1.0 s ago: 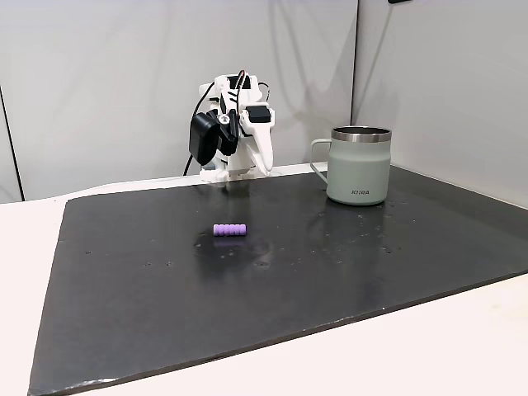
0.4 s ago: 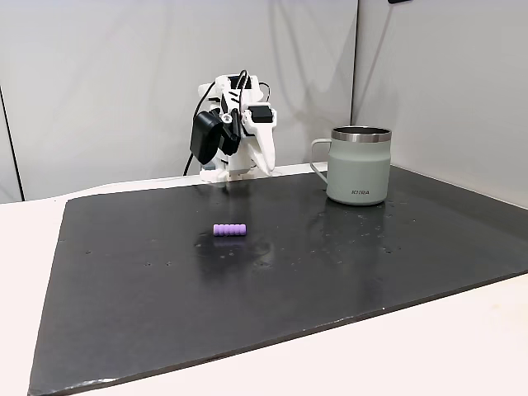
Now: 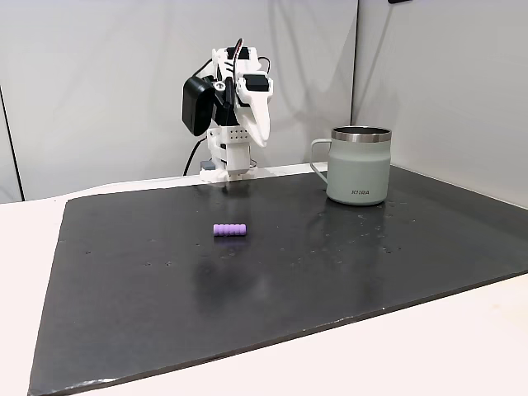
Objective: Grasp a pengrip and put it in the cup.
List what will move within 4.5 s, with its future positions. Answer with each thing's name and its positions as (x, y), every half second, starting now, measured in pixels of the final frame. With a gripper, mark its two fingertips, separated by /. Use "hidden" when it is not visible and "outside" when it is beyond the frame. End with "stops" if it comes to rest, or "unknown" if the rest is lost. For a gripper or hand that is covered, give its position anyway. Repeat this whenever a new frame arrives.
purple pen grip: (229, 230) (229, 230) (229, 230) (229, 230) (229, 230) (229, 228) (243, 181) (295, 121) (339, 106) (364, 114)
white robot gripper: (266, 140)/(263, 146) (250, 136)/(248, 141) (233, 177)/(232, 174) (226, 215)/(226, 207) (226, 234)/(226, 224) (226, 235)/(226, 227) (240, 186)/(239, 181) (294, 123)/(291, 122) (342, 107)/(334, 107) (370, 115)/(357, 116)

